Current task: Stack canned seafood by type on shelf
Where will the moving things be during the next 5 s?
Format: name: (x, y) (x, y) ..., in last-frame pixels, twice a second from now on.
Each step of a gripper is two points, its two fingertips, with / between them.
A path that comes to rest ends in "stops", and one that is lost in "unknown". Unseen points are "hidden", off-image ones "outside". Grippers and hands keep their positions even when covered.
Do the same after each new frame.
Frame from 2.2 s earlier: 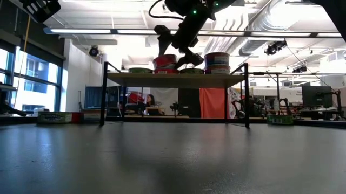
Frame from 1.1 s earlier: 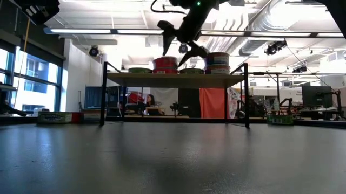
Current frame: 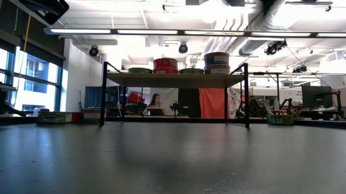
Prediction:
green can: (280, 120) (280, 120) (280, 120) (280, 120) (278, 120) (277, 120) (287, 121) (318, 122) (324, 122) (316, 122) (316, 122)
right gripper: (264, 16)/(266, 15) (271, 40)/(273, 40) (279, 64)/(280, 64) (284, 86)/(286, 87) (284, 98)/(286, 99) (283, 111)/(286, 111) (294, 116)/(297, 116) (327, 115)/(330, 115) (339, 115)/(343, 114) (325, 115)/(329, 114) (310, 101)/(313, 101)

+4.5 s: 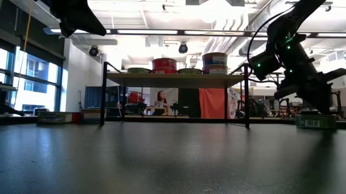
green can: (316, 122) (316, 122) (316, 122) (316, 122) (316, 122) (317, 122) (319, 122) (320, 123) (261, 124) (185, 126) (123, 124)
left gripper: (103, 35)/(106, 32) (103, 35)/(106, 32) (103, 35)/(106, 32) (105, 34)/(108, 31) (105, 33)/(109, 30) (105, 33)/(109, 30) (105, 33)/(109, 30) (105, 32)/(109, 30) (102, 31)/(106, 28) (99, 30)/(103, 26) outside
right gripper: (325, 115)/(329, 114) (310, 101)/(313, 101) (295, 87)/(297, 87) (307, 97)/(310, 96) (304, 101)/(308, 100) (305, 104)/(308, 104) (307, 110)/(311, 109) (310, 115)/(315, 115) (256, 114)/(260, 113) (191, 101)/(194, 100) (158, 65)/(163, 68)

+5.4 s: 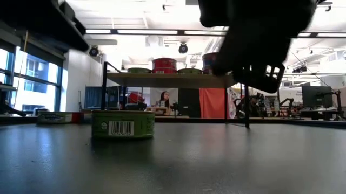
green can: (123, 124) (123, 124) (128, 125) (124, 121) (111, 108) (112, 105) (120, 106) (129, 107) (128, 79) (129, 45) (137, 17)
left gripper: (84, 51)/(89, 47) (99, 101)/(104, 97) (106, 113)/(112, 109) (102, 112)/(108, 107) (87, 128)/(93, 121) (61, 80)/(66, 77) outside outside outside outside outside
right gripper: (213, 73)/(218, 75) (161, 105)/(166, 108) (171, 123)/(176, 126) (156, 118)/(160, 122) (118, 61)/(123, 66) outside outside (126, 101)/(144, 106) (125, 72)/(132, 76) (128, 38)/(129, 41) (135, 14)/(138, 15)

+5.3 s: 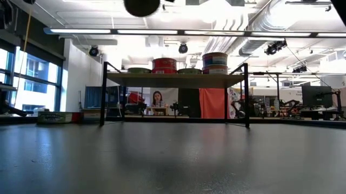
green can: (142, 1) (189, 8) (201, 20) (190, 46) (191, 55) (190, 60) (189, 63) (188, 63) (190, 64) stops
right gripper: (139, 0)/(143, 0) (187, 3)/(191, 6) (200, 17)/(197, 19) (189, 43)/(187, 46) (191, 53)/(188, 56) (190, 56)/(188, 63) (189, 57)/(187, 64) (188, 58)/(184, 64) (188, 58)/(186, 64) (183, 51)/(183, 55) (165, 26)/(171, 29)

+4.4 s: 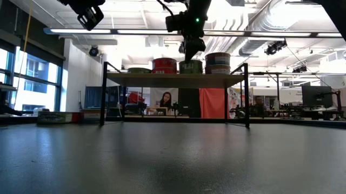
blue can with red stripe: hidden hidden hidden hidden hidden (31, 120) (35, 120) (36, 120) (110, 121) (167, 122) (167, 122)
left gripper: outside outside outside outside outside (78, 89)/(82, 87) (32, 78)/(37, 76) (36, 96)/(41, 94) (104, 99)/(110, 96) (136, 86)/(142, 83) (141, 91)/(146, 88)
right gripper: (188, 58)/(187, 63) (164, 22)/(171, 23) (167, 41)/(170, 50) (188, 60)/(191, 67) (218, 50)/(222, 52) outside outside outside outside (241, 52)/(247, 55) (232, 76)/(238, 79)

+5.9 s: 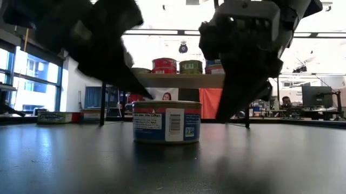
blue can with red stripe: (167, 122) (162, 117) (157, 113) (151, 117) (146, 122) (146, 122) (148, 122) (152, 122) (146, 107) (132, 107) (123, 106)
left gripper: (150, 100)/(154, 99) (148, 100)/(153, 97) (146, 100)/(152, 95) (128, 90)/(133, 86) (111, 81)/(115, 78) (109, 97)/(113, 93) (111, 98)/(116, 93) (117, 99)/(122, 94) (109, 105)/(114, 100) (80, 97)/(85, 93) (63, 92)/(68, 88)
right gripper: (216, 119)/(222, 122) (202, 102)/(207, 106) (187, 85)/(191, 90) (187, 92)/(191, 97) (186, 100)/(191, 105) (184, 117)/(190, 121) (184, 124)/(190, 128) (184, 124)/(191, 128) (178, 98)/(183, 103) (167, 41)/(171, 48) (160, 8)/(164, 14)

